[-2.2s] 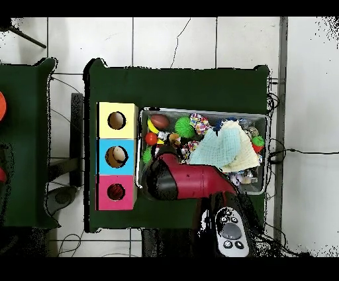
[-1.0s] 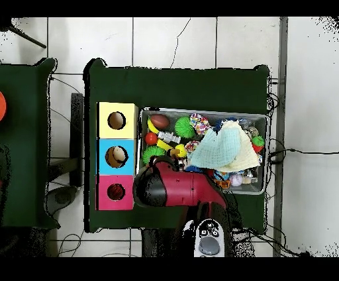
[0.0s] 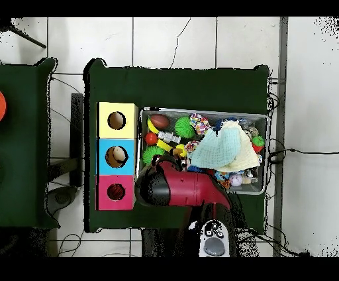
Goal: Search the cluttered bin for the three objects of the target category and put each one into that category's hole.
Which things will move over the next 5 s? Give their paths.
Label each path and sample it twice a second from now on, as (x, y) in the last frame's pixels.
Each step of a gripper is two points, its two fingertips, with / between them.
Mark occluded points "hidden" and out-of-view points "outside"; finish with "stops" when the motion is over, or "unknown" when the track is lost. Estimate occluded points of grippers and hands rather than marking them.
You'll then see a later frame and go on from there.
small plush lion: (177, 154) (174, 154) (163, 156) (150, 162) (138, 174) (130, 190) (125, 199) (124, 200) (123, 200) (122, 200) (120, 199)
gripper: (177, 154)/(177, 154) (176, 153)/(176, 153) (163, 155)/(163, 155) (150, 158)/(150, 158) (138, 171)/(138, 171) (131, 189)/(131, 189) (125, 199)/(125, 199) (124, 198)/(124, 198) (123, 198)/(123, 198) (120, 198)/(120, 198) (119, 196)/(119, 196)

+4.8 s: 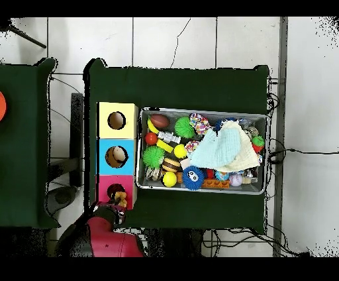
small plush lion: (120, 200) (119, 197) (116, 193) (115, 192) (116, 192) (116, 192) (117, 190) (118, 186) (117, 185) (116, 186) (115, 189)
gripper: (119, 197)/(119, 197) (118, 194)/(118, 194) (115, 190)/(115, 190) (114, 189)/(116, 190) (113, 188)/(123, 191) (114, 188)/(124, 191) (116, 185)/(124, 188) (122, 181)/(122, 181) (121, 179)/(121, 179) (118, 180)/(118, 180) (116, 184)/(116, 184)

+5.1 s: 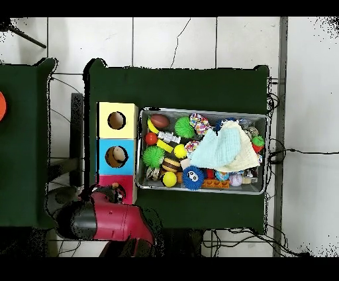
gripper: (117, 186)/(117, 186) (122, 190)/(122, 190) (122, 184)/(133, 187) (119, 183)/(130, 185) (116, 183)/(127, 186) (115, 188)/(126, 191) (118, 194)/(118, 194) (122, 196)/(122, 196) (129, 198)/(129, 198) (133, 202)/(133, 202) (132, 202)/(132, 202)

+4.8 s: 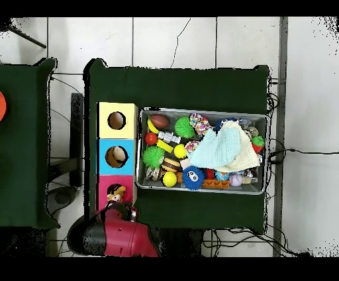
gripper: (133, 202)/(133, 202) (126, 205)/(126, 205) (120, 213)/(120, 213) (120, 207)/(120, 207) (118, 195)/(118, 195) (118, 195)/(118, 195) (122, 192)/(122, 192) (116, 197)/(116, 197) (113, 203)/(113, 203) (118, 197)/(118, 197) (130, 176)/(130, 176)

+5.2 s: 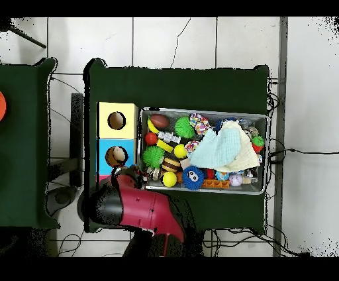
gripper: (140, 166)/(140, 166) (158, 150)/(158, 150) (174, 138)/(174, 138) (189, 128)/(189, 128) (205, 125)/(205, 125) (221, 124)/(222, 124) (217, 121)/(228, 124) (218, 123)/(229, 126) (218, 128)/(229, 130) (217, 136)/(228, 138) (220, 141)/(230, 143)

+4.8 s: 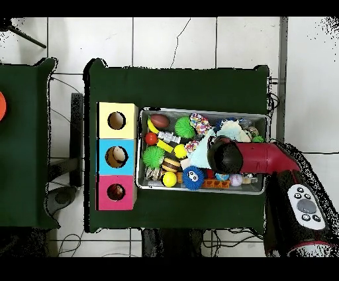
light blue and cream cloth: (226, 148) (225, 148) (224, 148) (223, 148) (217, 146) (205, 145) (195, 146) (187, 150) (176, 154) (172, 156) (175, 153)
green spiky ball: (185, 127) (185, 127) (182, 126) (181, 126) stops
polka-dot fabric pouch: (200, 124) (201, 125) (200, 124) (198, 124) (195, 124) (186, 124) (182, 126) (181, 132) (165, 138) (160, 141) (161, 144)
gripper: (218, 139)/(229, 140) (221, 143)/(231, 144) (220, 143)/(230, 145) (223, 142)/(223, 142) (216, 139)/(216, 139) (200, 138)/(200, 138) (183, 144)/(183, 144) (171, 158)/(171, 158) (157, 168)/(157, 168) (151, 171)/(151, 171) (157, 168)/(157, 168)

